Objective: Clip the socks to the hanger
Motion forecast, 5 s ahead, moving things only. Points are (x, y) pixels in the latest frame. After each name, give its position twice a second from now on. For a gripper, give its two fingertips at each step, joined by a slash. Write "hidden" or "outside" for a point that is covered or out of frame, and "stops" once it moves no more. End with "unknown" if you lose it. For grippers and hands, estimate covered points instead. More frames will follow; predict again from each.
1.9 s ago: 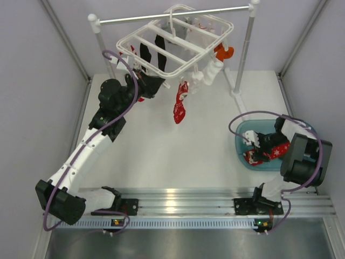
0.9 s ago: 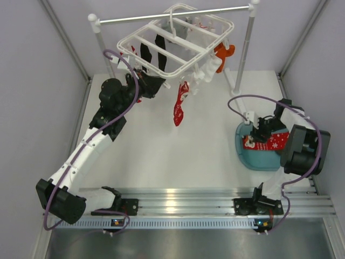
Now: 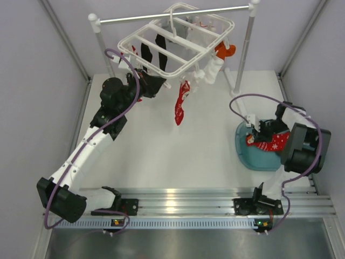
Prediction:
red snowflake sock: (270, 142) (229, 130) (189, 116) (177, 108) (176, 103) (177, 102) (181, 99) (185, 98) (189, 99) (187, 101) (185, 103)
robot's left gripper: (163, 77)/(164, 77) (163, 77)/(164, 77) (164, 77)/(164, 77) (164, 77)/(164, 77) (164, 77)/(164, 77) (164, 77)/(165, 78) (159, 78)/(166, 79) (146, 76)/(152, 77) (153, 79)/(158, 79) (157, 75)/(157, 75) (162, 79)/(162, 79)
robot's right gripper: (255, 141)/(255, 140) (243, 109)/(243, 108) (186, 108)/(186, 107) (171, 101)/(171, 100) (175, 92)/(175, 91) (175, 92)/(175, 91) (181, 88)/(181, 87) (184, 86)/(184, 85) (188, 85)/(188, 84) (190, 83)/(191, 81) (191, 90)/(193, 83)

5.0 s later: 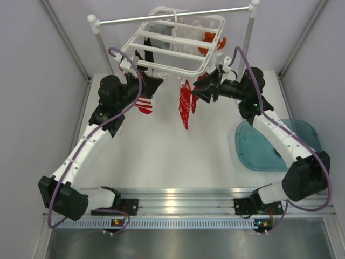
red snowflake sock: (185, 104) (182, 106) (180, 108) (188, 106) (200, 102) (206, 97) (209, 96) (208, 95) (207, 96) (202, 100) (198, 99)
robot's right gripper: (191, 91)/(194, 84) (189, 97)/(190, 90) (167, 94)/(171, 86) (166, 89)/(171, 80) (174, 91)/(179, 84) (189, 81)/(195, 76) (194, 86)/(203, 80) (185, 89)/(194, 80) (182, 82)/(190, 74) (180, 83)/(182, 81) (177, 81)/(178, 78)

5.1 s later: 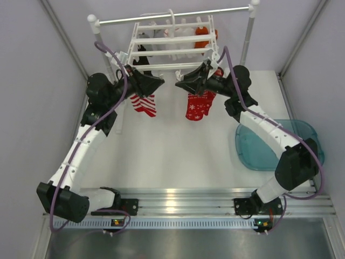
white clip hanger: (172, 42) (163, 42) stops
red snowflake sock: (197, 98) (199, 97) (195, 98) (194, 98) (194, 97) (192, 96) (193, 96) (191, 98) (193, 95) (190, 99) (191, 99)
brown sock: hidden hidden hidden hidden hidden hidden (288, 151) (288, 151) (288, 151) (286, 151) (283, 143)
robot's left gripper: (159, 78)/(163, 79) (171, 80)/(176, 83) (171, 76)/(179, 79) (170, 76)/(178, 78) (171, 76)/(179, 78) (173, 75)/(175, 75) stops
robot's right gripper: (176, 82)/(177, 79) (174, 86)/(175, 84) (173, 85)/(174, 83) (172, 86)/(173, 83) (171, 86)/(172, 83) (169, 93)/(172, 83) (187, 109)/(191, 94) (257, 128)/(266, 122) (284, 150)/(293, 147) (281, 156)/(291, 158) (282, 148)/(283, 148)

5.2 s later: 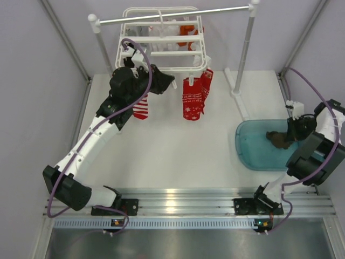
brown sock: (282, 141) (259, 145) (259, 153) (259, 153) (260, 152) (261, 149) (263, 147) (263, 146) (256, 142) (216, 120) (183, 109)
robot's right gripper: (284, 141)/(285, 141) (262, 148)/(262, 147) (270, 132)/(273, 126) (259, 143)/(273, 143) (255, 148)/(264, 148) (259, 135)/(262, 132) (255, 146)/(264, 140) (258, 143)/(264, 139) (260, 137)/(260, 136) (216, 123)/(216, 123) (191, 107)/(191, 107)

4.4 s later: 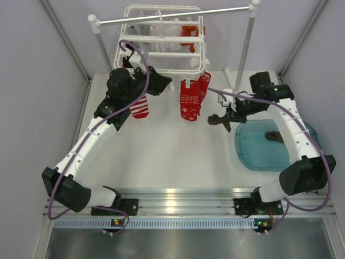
red snowflake sock: (190, 100) (188, 101) (185, 98) (183, 98) (181, 99) (182, 99) (185, 100) (187, 101) stops
brown sock: (220, 121) (187, 110) (178, 101) (175, 98) (174, 98) (174, 98) (175, 98) (175, 98) (176, 96) (177, 93) (176, 92)
robot's right gripper: (224, 120)/(224, 120) (193, 109)/(193, 109) (185, 98)/(185, 98) (182, 94)/(182, 93) (181, 95)/(181, 94) (181, 95)/(181, 94) (180, 91)/(180, 91) (182, 95)/(182, 94) (182, 90)/(182, 89) (182, 88)/(182, 87) (182, 87)/(182, 86)

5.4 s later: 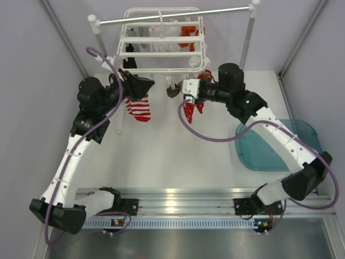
brown sock: (176, 91) (176, 91) (175, 92) (175, 92) (174, 95) (170, 95) (167, 93) (167, 95) stops
robot's left gripper: (149, 79)/(153, 81) (151, 79)/(155, 81) (154, 78)/(155, 79) (155, 78)/(155, 78) (155, 77)/(155, 77) (155, 77)/(155, 77) (155, 76)/(155, 76) (153, 74)/(153, 74) (142, 77)/(144, 77) (140, 81)/(144, 82) (138, 82)/(142, 83)
robot's right gripper: (182, 86)/(182, 86) (181, 88)/(181, 87) (181, 90)/(181, 90) (181, 93)/(181, 91) (180, 106)/(183, 94) (158, 93)/(164, 82) (149, 92)/(158, 84) (144, 90)/(153, 83) (143, 92)/(150, 86) (142, 82)/(145, 79) (143, 86)/(146, 82)

